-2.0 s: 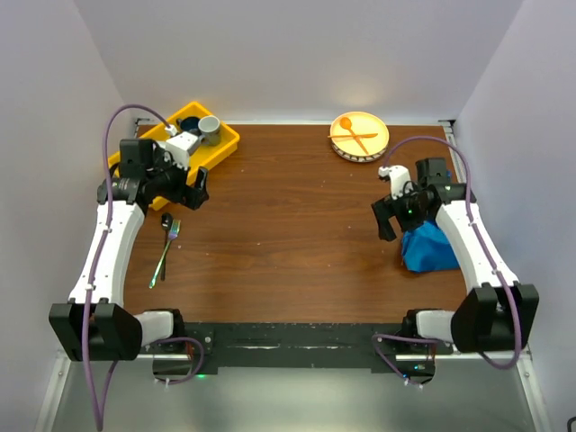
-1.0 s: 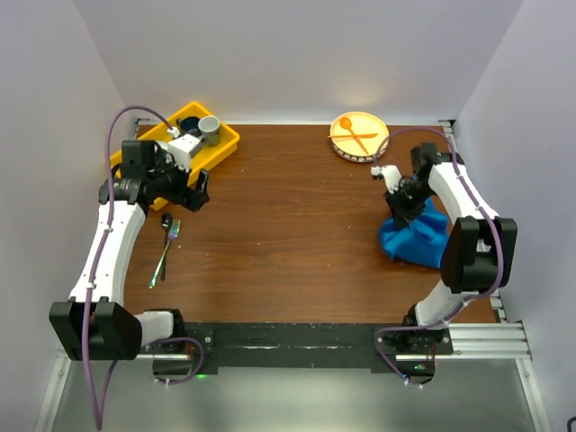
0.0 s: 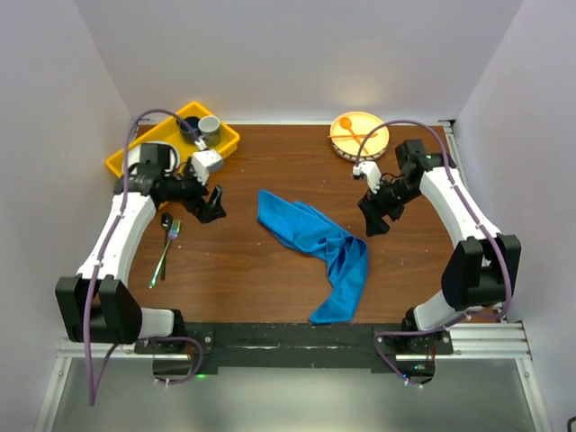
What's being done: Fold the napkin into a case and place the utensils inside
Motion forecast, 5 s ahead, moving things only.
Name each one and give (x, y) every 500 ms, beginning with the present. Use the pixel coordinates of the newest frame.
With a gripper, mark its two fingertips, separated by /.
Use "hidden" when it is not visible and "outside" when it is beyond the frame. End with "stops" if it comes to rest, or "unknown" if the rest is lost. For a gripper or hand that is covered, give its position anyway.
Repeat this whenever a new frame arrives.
blue cloth napkin: (322, 249) (322, 249) (322, 249) (314, 245) (304, 242) (304, 242) (305, 241) (304, 239) (304, 236) stops
robot's left gripper: (210, 194)/(226, 213) (249, 199)/(261, 213) (268, 200)/(268, 200) (228, 180)/(228, 180) (218, 175)/(235, 196) (261, 203)/(271, 226) (287, 213)/(301, 245) (293, 218)/(302, 232) (279, 195)/(279, 195) (271, 214)/(279, 231) (271, 216)/(278, 235)
robot's right gripper: (367, 234)/(377, 217) (358, 239)/(367, 231) (359, 243)/(359, 243) (359, 188)/(359, 188) (325, 170)/(325, 170) (318, 191)/(318, 191) (319, 186)/(319, 186) (321, 184)/(321, 184) (320, 182)/(320, 182) (317, 176)/(317, 176) (316, 176)/(316, 176)

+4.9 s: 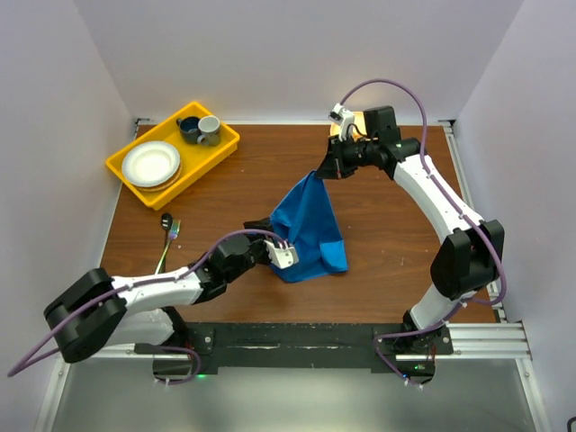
blue cloth napkin: (306, 233) (300, 231) (294, 225) (287, 220) stops
robot's left gripper: (270, 218)/(276, 238) (282, 215)/(283, 216) (290, 158)/(290, 158) (251, 165)/(256, 169) (240, 199)/(256, 213) (235, 207)/(247, 212) (234, 212)/(246, 214) (240, 216)/(247, 217) (240, 207)/(240, 207) stops
robot's right gripper: (316, 175)/(316, 175) (316, 178)/(316, 178) (308, 166)/(308, 166) (303, 174)/(303, 174) (314, 197)/(327, 189) (344, 207)/(357, 198) (349, 206)/(363, 196) (344, 189)/(361, 172) (351, 204)/(358, 181) (346, 214)/(349, 191) (351, 193)/(351, 192)

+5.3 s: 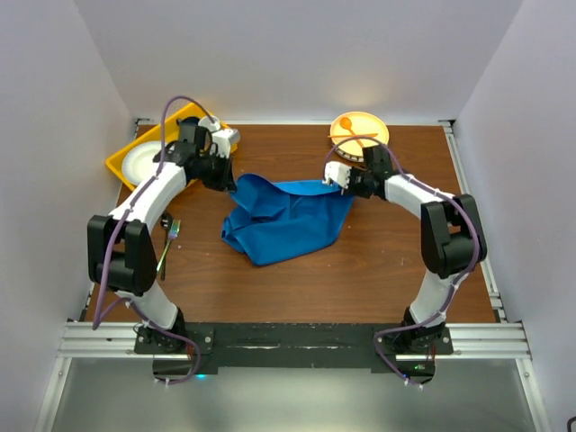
blue cloth napkin: (286, 218) (286, 177) (283, 175) (299, 207) (299, 228) (300, 246) stops
robot's left gripper: (236, 188)/(236, 188) (201, 127)/(201, 127) (167, 136)/(167, 136) (189, 110)/(189, 110) (213, 144)/(230, 157) (208, 175)/(223, 188) (215, 177)/(230, 188) (221, 162)/(235, 166) (224, 162)/(235, 165) (231, 166)/(239, 170) (229, 169)/(235, 171)
robot's right gripper: (354, 187)/(354, 187) (378, 112)/(378, 112) (425, 138)/(425, 138) (400, 118)/(400, 118) (356, 156)/(373, 139) (368, 195)/(380, 184) (365, 203)/(377, 195) (367, 183)/(380, 179) (371, 176)/(374, 175) stops

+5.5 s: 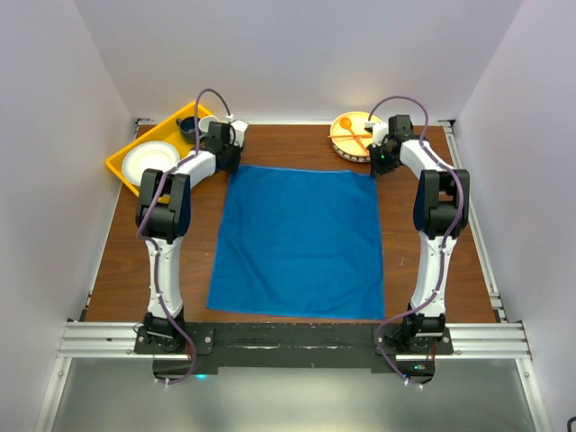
robot's left gripper: (231, 165)/(237, 167) (235, 163)/(235, 163) (226, 169)/(226, 169) (219, 234)/(219, 234) (221, 217)/(221, 217) (219, 227)/(219, 227) (219, 248)/(219, 248) (216, 239)/(216, 239) (214, 259)/(214, 259) (214, 261)/(216, 266) (214, 255)/(217, 268)
robot's right gripper: (372, 175)/(372, 175) (369, 170)/(369, 170) (376, 174)/(376, 174) (368, 234)/(368, 234) (368, 203)/(368, 203) (377, 221)/(377, 221) (374, 244)/(374, 244) (378, 235)/(378, 235) (373, 255)/(373, 255) (372, 262)/(378, 255) (370, 258)/(375, 250)

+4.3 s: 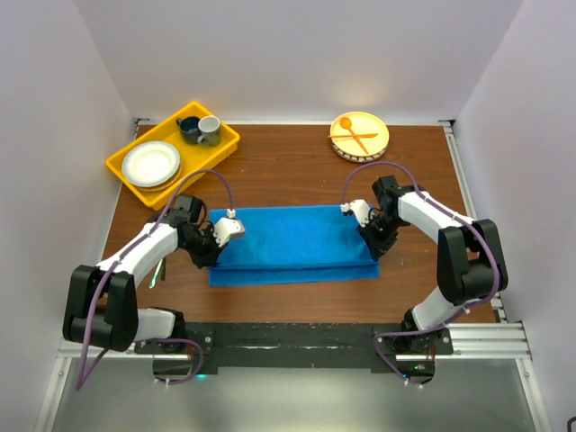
robot's left gripper: (215, 263)/(216, 264) (212, 259)/(215, 269) (215, 257)/(219, 267) (214, 267)/(217, 277) (206, 165)/(229, 192) (251, 189)/(271, 193) (269, 207)/(286, 202) (252, 210)/(264, 203) (230, 211)/(241, 203) (223, 211)/(235, 202) (223, 211)/(234, 202)
robot's right gripper: (374, 258)/(374, 258) (371, 259)/(376, 251) (369, 260)/(374, 253) (374, 269)/(379, 262) (356, 186)/(378, 161) (311, 183)/(329, 182) (290, 201)/(304, 206) (305, 203)/(316, 209) (324, 205)/(333, 211) (342, 204)/(350, 212) (350, 203)/(358, 213)

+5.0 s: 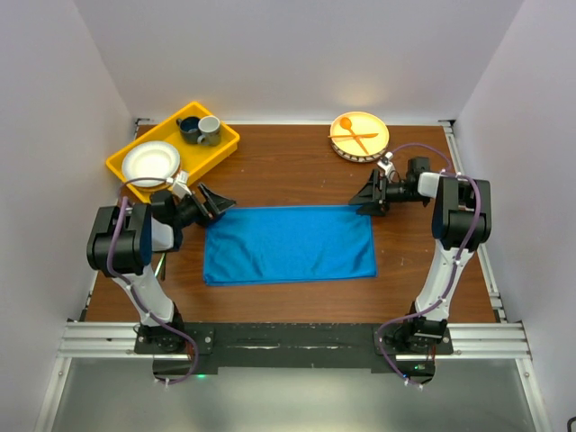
blue cloth napkin: (290, 244) (295, 243) (297, 241) (298, 239) (300, 238) (300, 238) (304, 238) (289, 228) (302, 232) (320, 250) (326, 254)
robot's left gripper: (223, 211)/(234, 202) (228, 186)/(249, 196) (236, 243)/(237, 244) (238, 224)/(238, 224) (222, 195)/(230, 200) (223, 199)/(231, 203) (235, 200)/(237, 201) (226, 187)/(226, 187) (257, 189)/(257, 189) (322, 240)/(322, 240) (330, 253)/(339, 264)
robot's right gripper: (350, 203)/(358, 213) (356, 205)/(367, 210) (346, 212)/(350, 209) (360, 231)/(363, 228) (356, 233)/(361, 228) (361, 231)/(367, 226) (365, 232)/(371, 227) (366, 233)/(372, 229) (369, 232)/(376, 228) (376, 231)/(383, 228) (382, 228)/(393, 224)

